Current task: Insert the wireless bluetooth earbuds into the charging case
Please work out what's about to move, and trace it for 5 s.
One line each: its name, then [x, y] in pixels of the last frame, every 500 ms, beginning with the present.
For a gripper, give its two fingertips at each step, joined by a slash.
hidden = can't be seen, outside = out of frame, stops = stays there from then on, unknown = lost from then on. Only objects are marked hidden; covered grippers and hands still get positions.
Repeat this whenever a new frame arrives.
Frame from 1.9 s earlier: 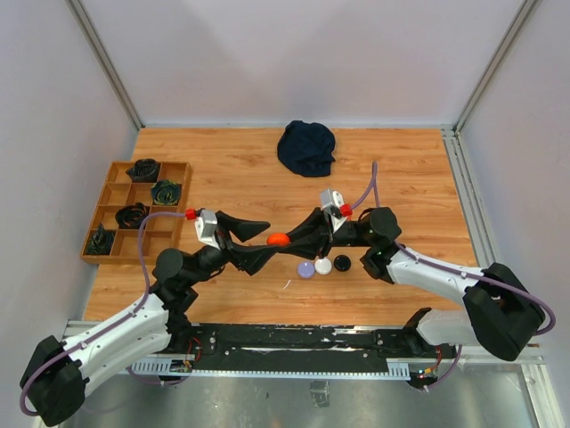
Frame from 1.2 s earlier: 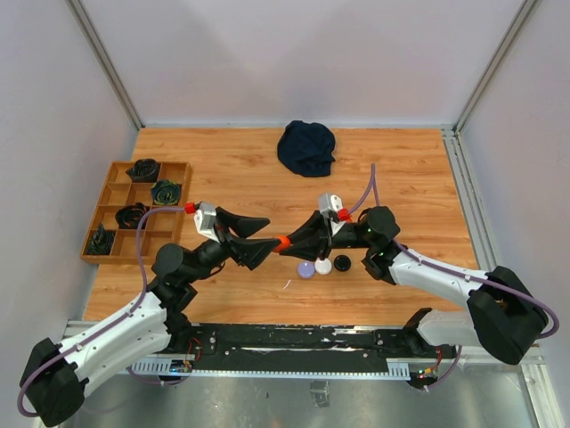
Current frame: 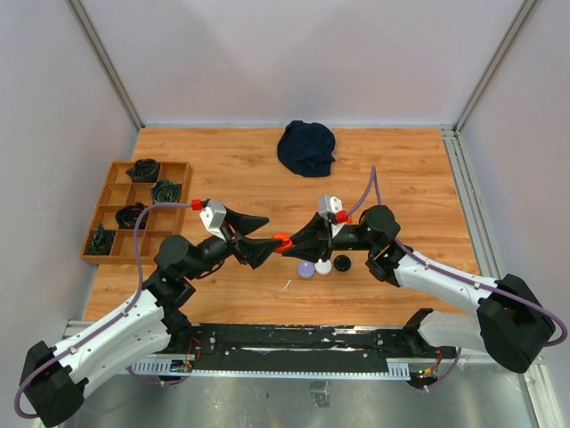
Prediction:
orange charging case: [281, 243] [284, 241] [289, 240] [295, 244] stops
robot's left gripper: [268, 219]/[281, 238] [266, 217]/[281, 235] [255, 216]/[276, 225] [255, 226]/[278, 230] [255, 231]/[278, 233] [253, 240]/[275, 241] [250, 250]/[272, 251] [248, 243]/[267, 244] [250, 245]/[262, 246] stops
robot's right gripper: [282, 252]/[282, 245] [283, 252]/[282, 245] [291, 250]/[293, 244] [296, 254]/[298, 247] stops

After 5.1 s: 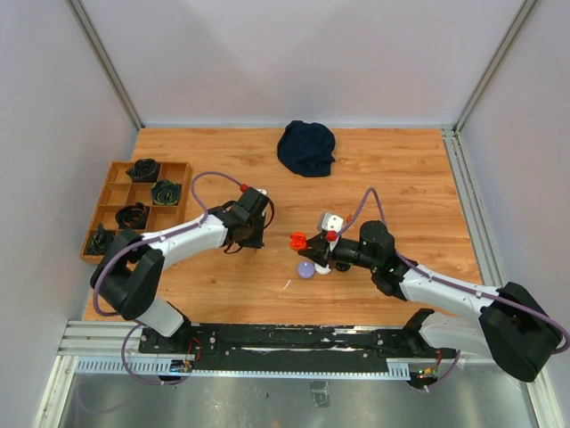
orange charging case: [298, 241] [305, 238] [306, 235] [308, 232] [309, 232] [310, 232] [311, 231] [311, 231] [311, 231] [307, 229] [303, 227]
orange earbud: [256, 248] hidden hidden [300, 230] [304, 232] [306, 232] [308, 232] [309, 233] [309, 233] [305, 231] [301, 230]
robot's left gripper: [255, 243]/[260, 243] [269, 223]/[274, 223] [286, 222]/[290, 221] [294, 222]/[298, 221] [298, 222]/[302, 221] [300, 224]/[304, 223] [301, 227]/[306, 226] [296, 228]/[310, 226] [281, 222]/[302, 226] [265, 215]/[282, 224] [271, 217]/[281, 233]
robot's right gripper: [299, 250]/[301, 244] [304, 247]/[306, 241] [306, 242]/[309, 236] [307, 240]/[310, 234] [308, 240]/[311, 234] [308, 240]/[312, 234] [309, 241]/[312, 235] [309, 240]/[312, 234] [310, 239]/[313, 234] [306, 243]/[309, 237] [302, 236]/[304, 230]

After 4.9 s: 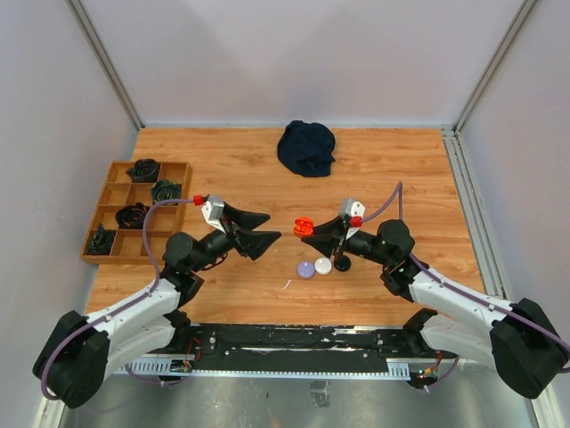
orange charging case: [304, 227] [299, 228] [294, 230] [290, 232] [289, 233] [289, 234] [288, 234] [288, 235] [287, 237] [284, 235] [279, 233]
orange earbud: [301, 230] [296, 231] [291, 233] [287, 235] [286, 236] [285, 237] [285, 237] [284, 238] [283, 240] [280, 239] [276, 237]
robot's left gripper: [269, 217]/[280, 232] [279, 226]/[282, 240] [283, 232]/[285, 244] [285, 236]/[286, 247] [286, 239]/[286, 246] [286, 239]/[286, 246] [287, 239]/[287, 246] [287, 240]/[287, 247] [286, 243]/[286, 250] [282, 237]/[284, 244] [274, 236]/[277, 242]
robot's right gripper: [303, 237]/[305, 231] [300, 235]/[302, 228] [296, 236]/[297, 230] [290, 243]/[290, 236] [289, 246]/[289, 239] [288, 245]/[288, 238] [287, 245]/[288, 238] [288, 247]/[288, 237] [288, 253]/[288, 240] [294, 246]/[298, 230] [323, 216]/[333, 208]

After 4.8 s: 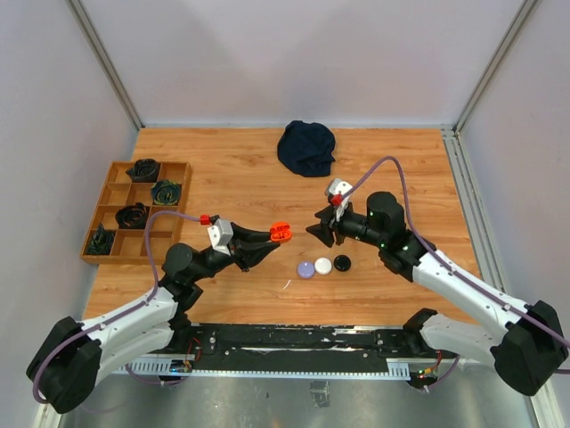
orange earbud: hidden [349, 219] [349, 219] [349, 219] [349, 223] [347, 231] hidden hidden [350, 235] [349, 235] [348, 229]
robot's right gripper: [307, 228]/[314, 215] [342, 212]/[352, 208] [344, 211]/[353, 209] [341, 214]/[351, 212] [339, 221]/[347, 220] [335, 232]/[343, 229] [338, 242]/[345, 238] [346, 231]/[353, 228] [345, 234]/[352, 232] [346, 234]/[351, 232] [344, 226]/[348, 224]

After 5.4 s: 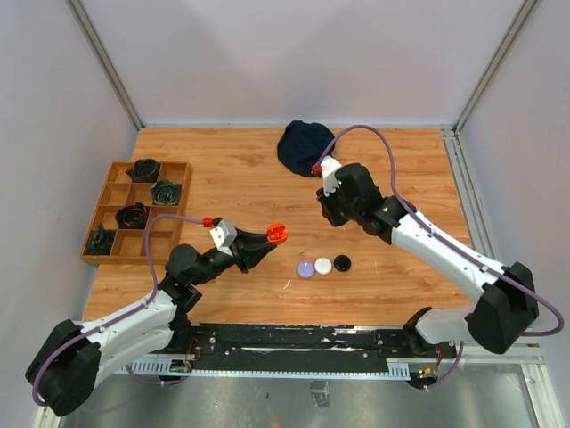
orange earbud: hidden [303, 219] [285, 226] [278, 231] [277, 234] [278, 235] [278, 234] [278, 233] [276, 232] [278, 235] [282, 242]
robot's right gripper: [324, 213]/[327, 210] [301, 220]/[304, 216] [283, 228]/[286, 223] [275, 233]/[276, 228] [274, 236]/[276, 230] [273, 242]/[276, 233] [275, 245]/[283, 222] [276, 240]/[288, 215] [282, 234]/[297, 209] [293, 235]/[307, 210] [286, 252]/[290, 221]

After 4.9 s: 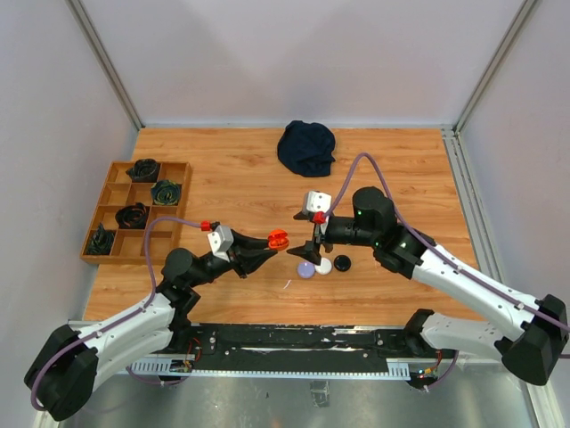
orange charging case: [278, 240] [279, 242] [279, 242] [280, 240] [283, 248] [286, 263] [288, 270] stops
robot's left gripper: [274, 243]/[277, 249] [275, 245]/[277, 252] [275, 245]/[277, 252] [275, 243]/[278, 249] [279, 244]/[283, 246] [282, 271]/[286, 270] [285, 274]/[289, 272] [274, 271]/[291, 265] [234, 236]/[257, 229] [188, 233]/[213, 229] [177, 237]/[201, 234]
robot's right gripper: [287, 250]/[293, 219] [280, 263]/[279, 232] [280, 266]/[278, 236] [284, 263]/[284, 232] [310, 237]/[330, 206] [341, 238]/[369, 214] [349, 241]/[379, 220] [358, 243]/[391, 225] [385, 244]/[422, 233] [403, 243]/[442, 237] [402, 243]/[440, 237]

